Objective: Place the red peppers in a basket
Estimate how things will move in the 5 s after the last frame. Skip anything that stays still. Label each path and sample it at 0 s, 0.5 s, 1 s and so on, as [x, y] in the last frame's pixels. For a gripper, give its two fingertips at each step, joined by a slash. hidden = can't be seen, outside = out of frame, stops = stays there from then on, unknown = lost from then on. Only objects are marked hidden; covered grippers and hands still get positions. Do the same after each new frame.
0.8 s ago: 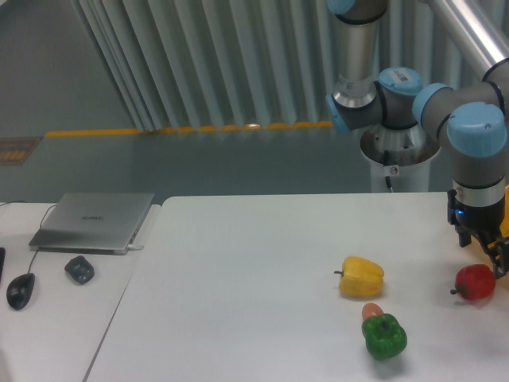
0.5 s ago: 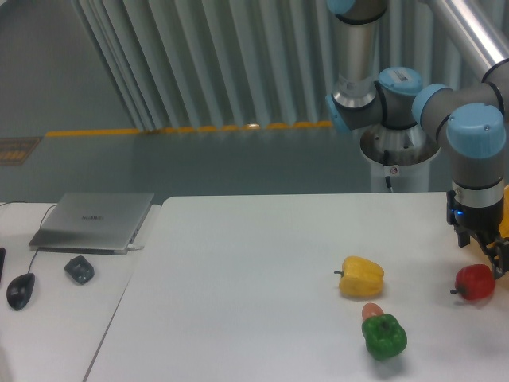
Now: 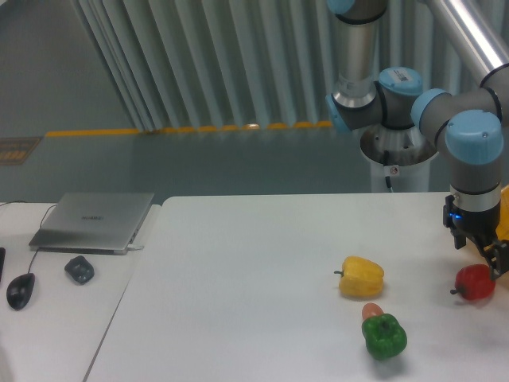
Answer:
red bell pepper: [475, 283] [475, 283] [475, 283] [475, 283] [475, 283] [475, 283] [475, 283] [474, 283] [477, 279] [488, 265] [507, 239]
gripper: [493, 275]/[460, 246] [491, 278]/[452, 253] [490, 281]/[455, 254] [487, 287]/[457, 258] [493, 289]/[463, 259] [493, 291]/[463, 260] [493, 292]/[463, 262] [491, 293]/[464, 265] [489, 285]/[475, 271] [496, 268]/[483, 257] outside

